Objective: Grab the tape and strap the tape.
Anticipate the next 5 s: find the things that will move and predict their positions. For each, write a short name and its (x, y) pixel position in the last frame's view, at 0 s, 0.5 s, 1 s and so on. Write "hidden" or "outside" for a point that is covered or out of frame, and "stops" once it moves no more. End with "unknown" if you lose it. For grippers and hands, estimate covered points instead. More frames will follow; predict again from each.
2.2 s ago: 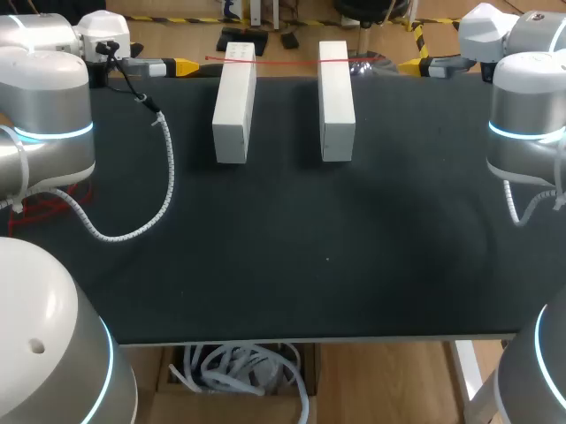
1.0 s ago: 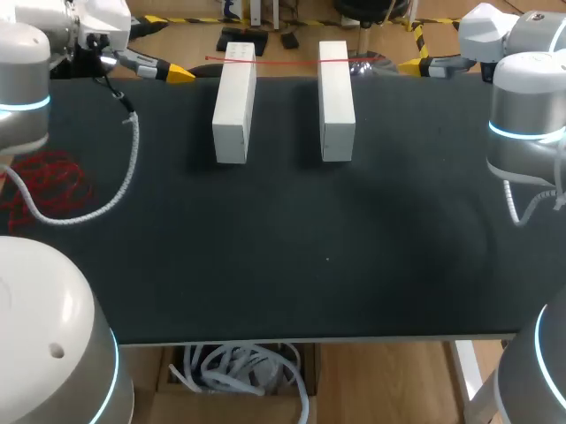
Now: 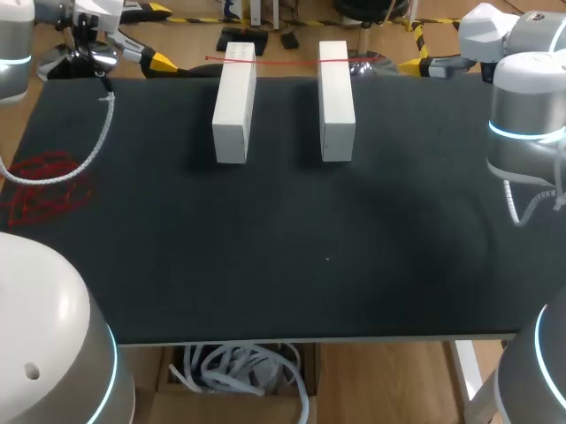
red zip tie: (294, 61) (294, 61) (294, 61) (294, 61) (294, 61) (294, 61) (294, 61) (294, 61) (294, 61) (299, 56) (299, 37)
robot's left gripper: (174, 38) (164, 38) (175, 39) (186, 48) (196, 52) (200, 54) (202, 55) (204, 56) (205, 56) (207, 45) (203, 30)

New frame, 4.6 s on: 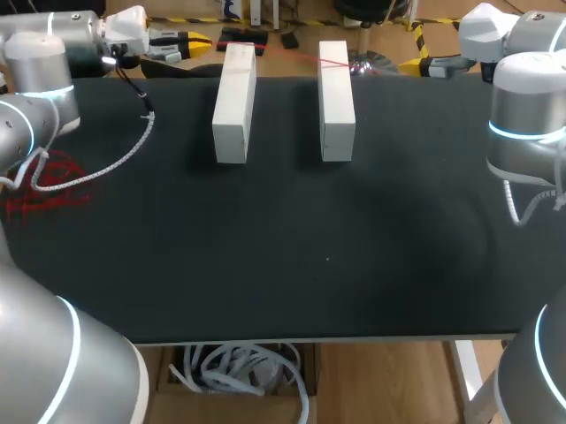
red zip tie: (298, 53) (299, 34) (299, 31) (299, 23) (300, 2) (297, 6) (294, 9) (294, 12) (299, 13) (304, 11) (309, 18)
pile of looped red zip ties: (45, 184) (43, 183) (43, 183) (44, 184) (50, 187) (54, 188) (58, 189) stops
robot's left gripper: (206, 42) (203, 30) (203, 29) (202, 19) outside outside outside outside outside outside outside

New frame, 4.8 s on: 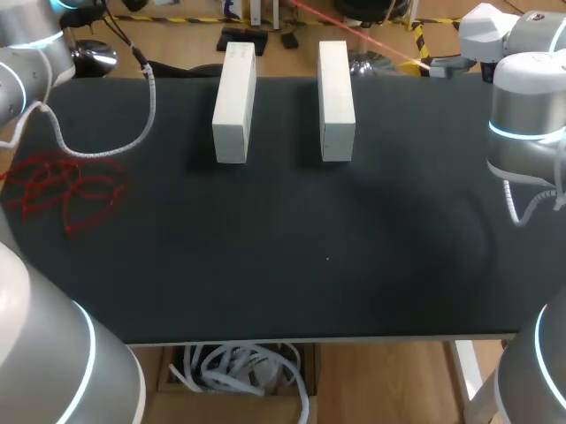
red zip tie: (311, 10) (307, 30) (302, 49) (308, 55) (321, 50) (333, 17) (340, 2) (342, 4) stops
robot's left gripper: outside outside (180, 3) (181, 14) (189, 21) (199, 13) (202, 5) (205, 1) stops
robot's right gripper: (430, 46) (430, 46) (430, 46) (430, 46) (430, 46) (430, 46) (430, 46) (430, 46) (430, 46) (433, 42) (422, 79)

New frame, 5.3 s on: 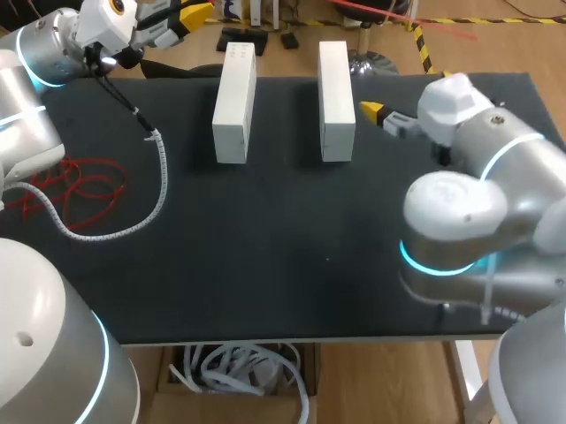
robot's right gripper: (406, 90) (397, 102) (398, 102) (388, 100) (382, 98) (381, 86) (393, 61) (397, 58) (406, 33) (420, 21) (424, 13)

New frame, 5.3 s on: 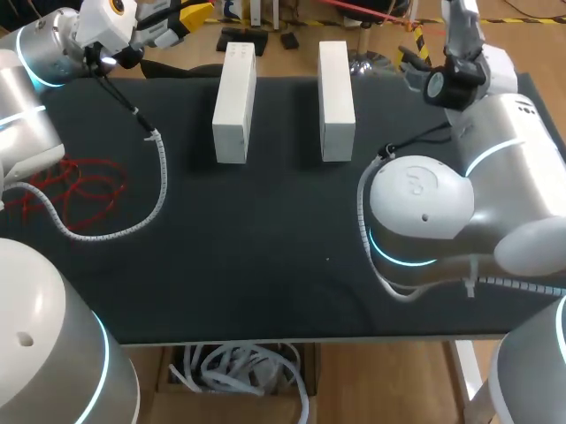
red zip tie: (345, 5) (345, 5) (345, 6) (344, 5) (346, 1) (349, 0) (352, 0) (354, 0) (362, 0) (369, 0) (371, 0)
robot's left gripper: (206, 2) (206, 2) (206, 2) (206, 2) (206, 2) (206, 2) (210, 9) (208, 2) outside outside outside

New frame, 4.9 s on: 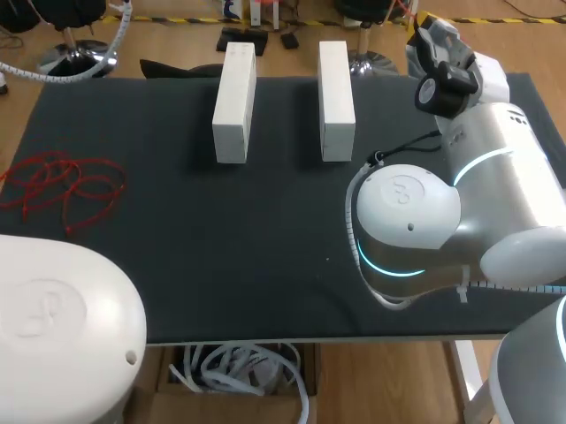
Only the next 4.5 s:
red zip tie: (371, 0) (371, 0) (371, 0) (373, 0) (374, 1) (368, 8) (362, 22) (358, 32) (356, 30) (355, 27)
robot's right gripper: (421, 20) (421, 20) (421, 20) (429, 17) (437, 11) outside outside outside outside outside

